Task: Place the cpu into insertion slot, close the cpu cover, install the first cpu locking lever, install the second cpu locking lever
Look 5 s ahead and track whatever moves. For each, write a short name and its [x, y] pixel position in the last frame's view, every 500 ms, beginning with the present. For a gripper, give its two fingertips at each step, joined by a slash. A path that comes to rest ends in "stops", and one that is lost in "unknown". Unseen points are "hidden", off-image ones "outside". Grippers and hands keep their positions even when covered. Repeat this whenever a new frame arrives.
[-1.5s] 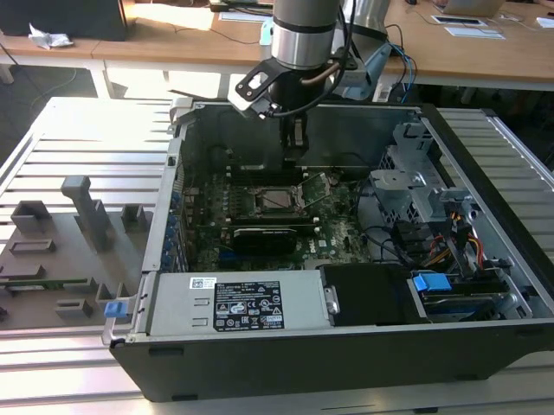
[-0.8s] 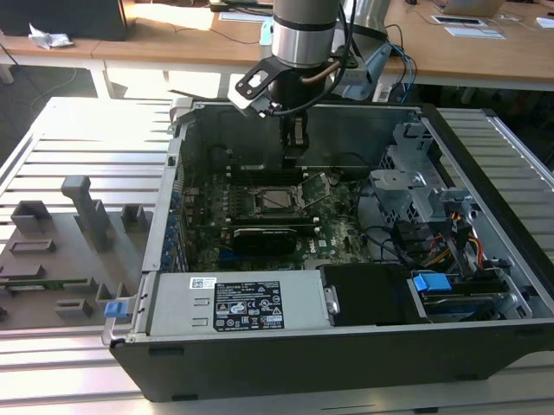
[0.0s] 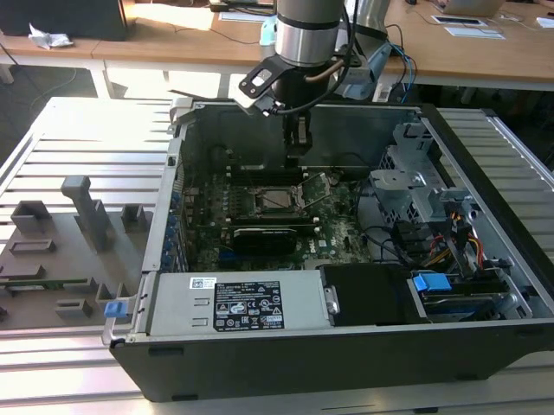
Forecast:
gripper: [288, 165]/[288, 165] [300, 165]/[300, 165] [311, 165]/[311, 165] [325, 166]/[325, 165] [328, 170]/[328, 170] [336, 174]/[336, 174] [343, 178]/[343, 178] [342, 183]/[342, 182] [338, 184]/[338, 184] [331, 184]/[331, 184] [325, 184]/[325, 184]

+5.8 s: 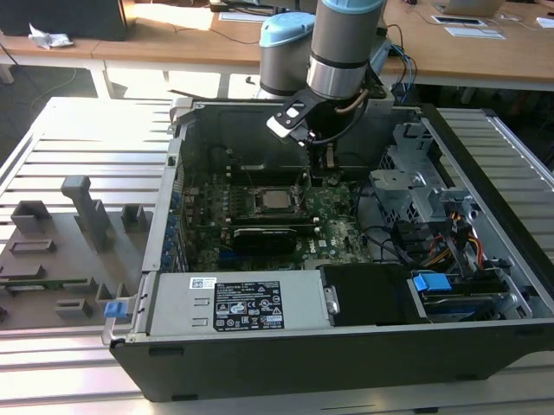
metal CPU socket cover: [303, 185] [301, 184] [299, 184] [296, 184] [294, 185] [292, 185] [289, 185] [287, 187] [285, 187] [283, 190] [281, 192]
gripper: [315, 184]/[315, 184] [312, 184]/[312, 184] [308, 184]/[308, 184] [305, 184]/[305, 184] [303, 184]/[303, 184] [295, 184]/[295, 184] [288, 185]/[288, 185] [283, 187]/[283, 186] [281, 188]/[281, 188] [279, 190]/[279, 190] [271, 192]/[271, 192]

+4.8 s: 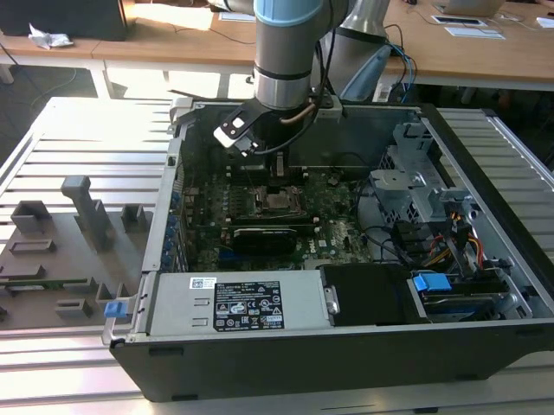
gripper: [276, 191]/[275, 191] [264, 194]/[264, 193] [259, 196]/[259, 196] [258, 198]/[258, 198] [259, 199]/[259, 198] [262, 199]/[262, 198] [264, 196]/[264, 196] [270, 193]/[270, 193] [277, 193]/[277, 193] [278, 185]/[278, 185] [279, 175]/[279, 175]

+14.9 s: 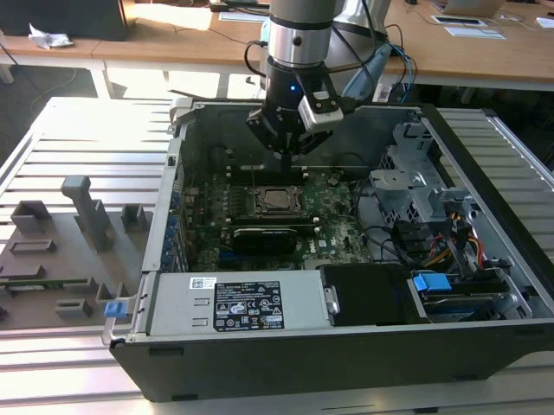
gripper: [285, 170]/[285, 170] [286, 170]/[285, 170] [286, 170]/[286, 170] [286, 170]/[286, 170] [287, 170]/[286, 170] [286, 170]/[286, 170] [278, 170]/[277, 170] [267, 168]/[267, 168] [252, 163]/[252, 163] [244, 160]/[243, 160] [244, 160]/[243, 160]

